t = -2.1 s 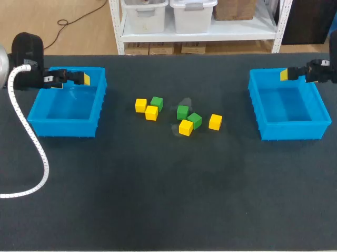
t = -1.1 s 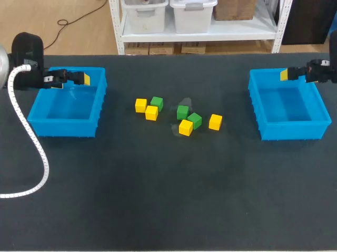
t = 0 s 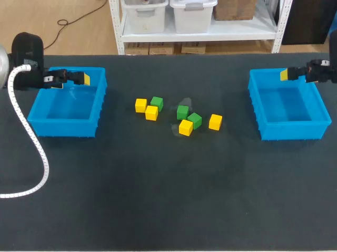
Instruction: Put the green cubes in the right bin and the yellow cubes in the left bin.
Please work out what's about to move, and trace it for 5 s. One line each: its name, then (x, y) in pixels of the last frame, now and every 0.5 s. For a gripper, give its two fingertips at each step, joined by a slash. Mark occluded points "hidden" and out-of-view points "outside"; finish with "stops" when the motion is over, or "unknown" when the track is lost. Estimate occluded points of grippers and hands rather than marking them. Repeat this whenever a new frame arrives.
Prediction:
green cube: (183, 112) (183, 112) (183, 112) (183, 112) (183, 112) (183, 112) (183, 112) (183, 112) (183, 110) (188, 96) (217, 77)
robot's right gripper: (283, 78)/(306, 79) (256, 74)/(278, 61) (232, 92)/(244, 69) (231, 98)/(229, 70) (208, 98)/(214, 72) (186, 106)/(194, 82) (176, 112)/(183, 91) (178, 118)/(187, 98) (181, 121)/(189, 105) (182, 113)/(186, 106) (215, 78)/(221, 72)

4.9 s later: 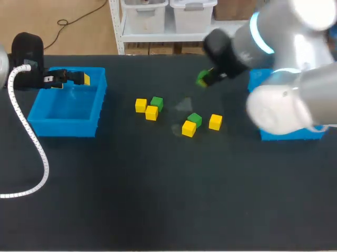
green cube: (203, 79) (271, 71) (304, 115) (304, 115) (304, 115) (304, 115) hidden hidden hidden hidden hidden
robot's right gripper: (201, 84)/(207, 77) (268, 75)/(276, 71) (267, 79)/(289, 65) (234, 85)/(249, 58) (227, 106)/(227, 73) (218, 116)/(204, 87) (210, 117)/(188, 95) (204, 117)/(184, 97) (204, 124)/(187, 103) (202, 122)/(192, 107) (197, 111)/(197, 111)

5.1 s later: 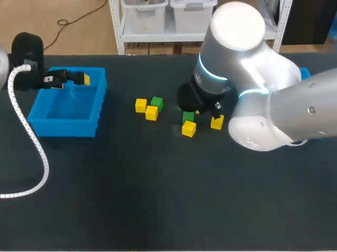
robot's right gripper: (198, 110)/(198, 110) (197, 108)/(197, 108) (198, 101)/(198, 100) (199, 101)/(199, 101) (196, 96)/(196, 96) (194, 99)/(195, 98) (175, 109)/(196, 99) (170, 106)/(199, 102) (174, 113)/(203, 110) (176, 115)/(205, 115) (183, 119)/(201, 120)

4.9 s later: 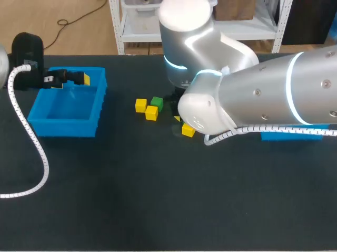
green cube: hidden hidden (218, 69) (266, 71) (287, 92) (293, 108) hidden hidden (293, 108) stops
robot's right gripper: (182, 120)/(204, 120) (184, 117)/(194, 116) (200, 75)/(211, 74) (267, 68)/(279, 70) (275, 73)/(298, 77) (215, 64)/(248, 69) (168, 81)/(200, 82) (146, 97)/(177, 98) (140, 89)/(171, 91) (143, 90)/(174, 92) (146, 90)/(176, 94)

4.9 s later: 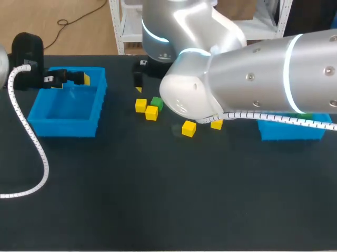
robot's right gripper: (144, 91)/(174, 93) (150, 94)/(179, 99) (146, 97)/(174, 103) (150, 99)/(172, 105) (161, 102)/(164, 103) (163, 98)/(166, 98) (154, 96)/(175, 103) (149, 94)/(170, 108) (148, 101)/(165, 115) (153, 105)/(160, 110) (180, 70)/(186, 76)

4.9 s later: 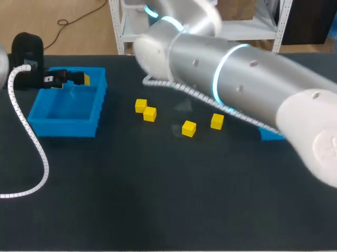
green cube: hidden (225, 48) (257, 63) (281, 81) (278, 98) stops
robot's left gripper: (62, 85)/(87, 82) (62, 85)/(87, 82) (62, 85)/(87, 82) (62, 85)/(87, 82) (62, 85)/(87, 82) (62, 85)/(87, 82) (87, 87)/(111, 93) (115, 85)/(136, 97) (144, 87)/(157, 103) (160, 104)/(180, 114) (174, 113)/(194, 124)
robot's right gripper: (171, 76)/(177, 82) (223, 47)/(228, 54) (272, 62)/(274, 68) (283, 78)/(286, 84) (279, 74)/(289, 89) (279, 73)/(289, 90) (279, 73)/(289, 91) (280, 72)/(289, 92) (280, 71)/(288, 94) (280, 71)/(288, 95) (281, 70)/(287, 96)

